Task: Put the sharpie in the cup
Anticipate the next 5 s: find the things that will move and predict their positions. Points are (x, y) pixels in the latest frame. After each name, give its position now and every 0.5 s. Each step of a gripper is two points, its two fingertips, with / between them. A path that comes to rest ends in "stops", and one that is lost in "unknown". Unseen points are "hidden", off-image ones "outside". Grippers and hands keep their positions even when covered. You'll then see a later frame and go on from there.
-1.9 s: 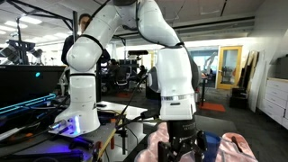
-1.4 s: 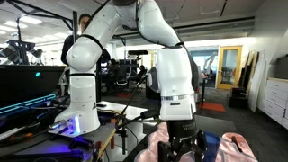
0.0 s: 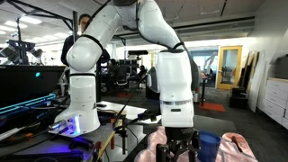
gray sharpie with red cap: hidden hidden hidden hidden hidden (177, 160) (191, 160) (207, 160) (217, 147) (227, 134) (234, 121)
gripper: outside outside outside outside outside outside outside outside (235, 157)/(239, 154) (249, 139)/(252, 137) (244, 123)/(247, 121)

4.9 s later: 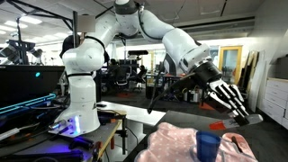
gray sharpie with red cap: (236, 122) (230, 115) (229, 112) (225, 119) (226, 121) (226, 122) (219, 131) (208, 148) stops
gripper: (246, 124)/(249, 122) (239, 116)/(241, 114) (238, 111)/(239, 109) (234, 121)/(234, 119) (235, 123)/(236, 120) (236, 121)/(236, 119) (236, 121)/(235, 116) (236, 117)/(235, 106) (227, 122)/(230, 108) (215, 131)/(224, 117) (210, 134)/(221, 121)

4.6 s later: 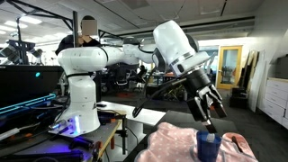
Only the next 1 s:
gripper: (214, 132)/(223, 118) (209, 135)/(221, 122) (209, 135)/(221, 122)

